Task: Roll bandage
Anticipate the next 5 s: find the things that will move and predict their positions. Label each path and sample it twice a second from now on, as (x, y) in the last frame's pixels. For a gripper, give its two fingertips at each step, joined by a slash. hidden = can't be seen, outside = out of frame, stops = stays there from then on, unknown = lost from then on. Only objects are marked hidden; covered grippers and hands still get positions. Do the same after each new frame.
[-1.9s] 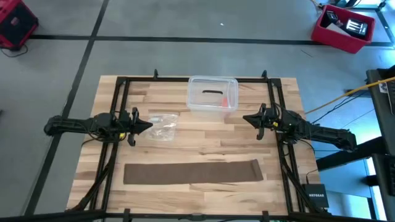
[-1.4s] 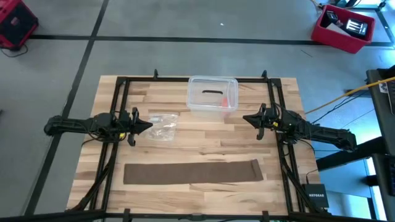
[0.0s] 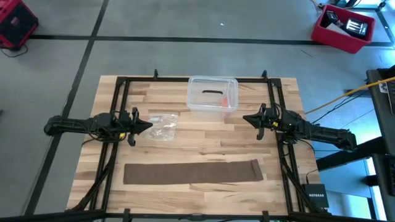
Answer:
robot's left gripper: (153, 126)/(153, 126) (153, 126)/(153, 126) (149, 118)/(149, 118) (172, 121)/(172, 121) (213, 146)/(213, 146) (224, 170)/(224, 170) (215, 170)/(215, 170) (225, 165)/(225, 165) (243, 155)/(243, 156) (246, 157)/(246, 164) (244, 159)/(242, 165)
robot's right gripper: (243, 117)/(243, 117) (243, 117)/(243, 117) (243, 116)/(243, 116) (245, 114)/(245, 114) (245, 123)/(244, 123) (244, 130)/(244, 130) (244, 135)/(244, 134) (247, 131)/(247, 131) (246, 127)/(246, 126) (249, 133)/(246, 127) (249, 135)/(246, 128)

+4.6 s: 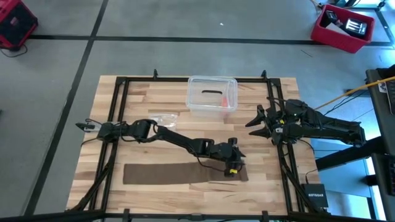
robot's left gripper: (245, 158)/(244, 165) (243, 159)/(241, 165) (242, 164)/(239, 169) (242, 164)/(240, 168) (241, 167)/(241, 167) (240, 161)/(240, 161) (243, 160)/(242, 160) (252, 157)/(250, 166) (246, 161)/(244, 168) (236, 161)/(235, 168) (237, 160)/(236, 168)

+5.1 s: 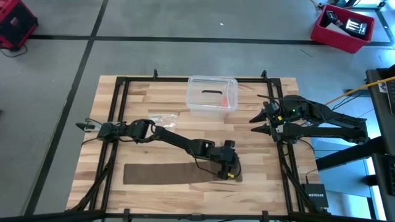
brown bandage strip: (183, 173) (183, 173) (181, 173) (179, 173) (179, 173) (180, 173) (180, 173) (181, 173) (181, 173) (181, 173) (188, 162)
robot's left gripper: (239, 159)/(237, 167) (232, 158)/(231, 166) (216, 165)/(216, 173) (220, 155)/(220, 163) (226, 160)/(226, 167) (230, 162)/(228, 170) (229, 161)/(229, 167) (228, 159)/(228, 167) (229, 166)/(228, 170) (230, 166)/(230, 166) (234, 142)/(234, 142)
robot's right gripper: (251, 130)/(250, 123) (252, 132)/(250, 125) (252, 132)/(250, 125) (252, 133)/(251, 125) (253, 133)/(251, 126) (253, 133)/(251, 126) (253, 133)/(251, 126) (254, 135)/(252, 128) (253, 135)/(252, 128) (253, 135)/(251, 127) (255, 121)/(254, 113)

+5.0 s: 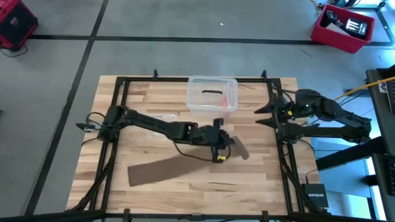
brown bandage strip: (188, 162) (186, 158) (183, 154) (184, 150) (184, 149) (184, 149) (184, 149) (183, 149) (183, 148) (184, 148) (190, 143)
robot's left gripper: (234, 142)/(234, 142) (220, 128)/(220, 128) (211, 121)/(211, 121) (212, 114)/(212, 114) (212, 114)/(212, 114) (212, 114)/(212, 114) (212, 112)/(212, 112) (212, 112)/(212, 112) (212, 112)/(212, 112) (212, 114)/(212, 114) (204, 110)/(207, 119)
robot's right gripper: (255, 121)/(254, 113) (250, 117)/(250, 108) (239, 118)/(239, 109) (235, 120)/(236, 111) (234, 121)/(235, 112) (236, 117)/(237, 107) (233, 121)/(234, 111) (231, 121)/(233, 111) (229, 118)/(231, 109) (227, 115)/(228, 114) (235, 109)/(235, 109)

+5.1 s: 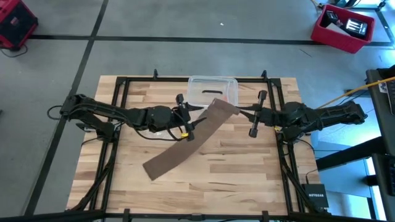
brown bandage strip: (193, 141) (203, 146) (199, 152) (199, 152) (199, 152) (198, 153) (198, 151) (198, 150) (198, 147) stops
robot's left gripper: (204, 109)/(206, 118) (207, 112)/(209, 121) (210, 123)/(211, 133) (208, 125)/(209, 135) (208, 125)/(209, 135) (208, 127)/(209, 136) (205, 118)/(207, 125) (207, 121)/(207, 121) (203, 118)/(203, 118) (203, 114)/(203, 114) (203, 114)/(203, 114)
robot's right gripper: (236, 109)/(236, 109) (247, 122)/(246, 121) (235, 129)/(235, 128) (234, 128)/(234, 127) (230, 131)/(230, 131) (224, 128)/(224, 128) (221, 126)/(221, 126) (222, 129)/(221, 127) (238, 115)/(239, 104) (229, 125)/(229, 115) (213, 129)/(213, 120)

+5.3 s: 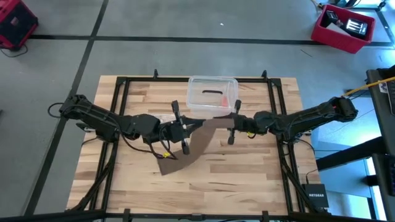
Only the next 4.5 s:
brown bandage strip: (195, 146) (202, 140) (199, 138) (199, 144) stops
robot's left gripper: (206, 122)/(206, 122) (197, 129)/(197, 129) (199, 113)/(199, 113) (201, 125)/(201, 125) (202, 125)/(202, 125) (202, 121)/(202, 121) (202, 120)/(202, 120) (203, 121)/(203, 121) (203, 119)/(203, 123) (202, 117)/(203, 126)
robot's right gripper: (214, 119)/(214, 118) (226, 115)/(226, 115) (224, 127)/(224, 121) (231, 120)/(231, 109) (231, 123)/(230, 113) (228, 126)/(227, 116) (223, 126)/(223, 116) (223, 127)/(222, 117) (225, 121)/(225, 119) (227, 122)/(227, 121)

